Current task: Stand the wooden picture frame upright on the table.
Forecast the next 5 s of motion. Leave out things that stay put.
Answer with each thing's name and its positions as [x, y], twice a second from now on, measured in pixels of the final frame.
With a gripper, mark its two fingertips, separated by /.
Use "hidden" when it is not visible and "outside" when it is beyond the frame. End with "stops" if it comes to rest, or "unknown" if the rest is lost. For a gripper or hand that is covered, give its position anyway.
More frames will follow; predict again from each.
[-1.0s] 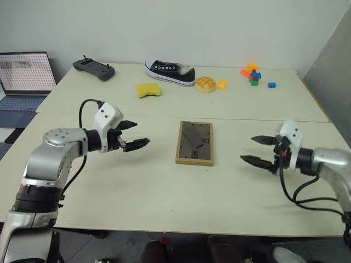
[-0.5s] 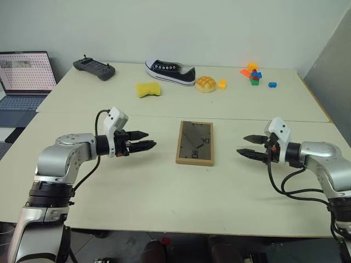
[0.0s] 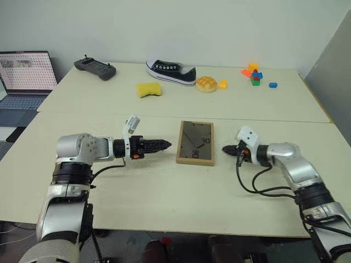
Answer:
wooden picture frame: [195, 143] [192, 140] [194, 139] [199, 126] [198, 108] [195, 108] [194, 111] [204, 113] [206, 117] [201, 118] [196, 118]
left gripper: [172, 144]/[168, 147] [188, 147]/[184, 151] [193, 147]/[189, 152] [193, 138]/[189, 144] [191, 127]/[188, 132] [190, 128]/[187, 133] [188, 128]/[184, 134] [196, 126]/[191, 135] [197, 130]/[192, 140] [178, 123]/[174, 130] [161, 121]/[166, 123]
right gripper: [222, 148]/[224, 151] [208, 150]/[208, 153] [210, 150]/[210, 153] [214, 132]/[216, 135] [203, 100]/[206, 104] [199, 100]/[198, 106] [232, 101]/[221, 115] [225, 96]/[223, 116] [216, 105]/[219, 119] [212, 113]/[212, 126] [208, 125]/[199, 134]

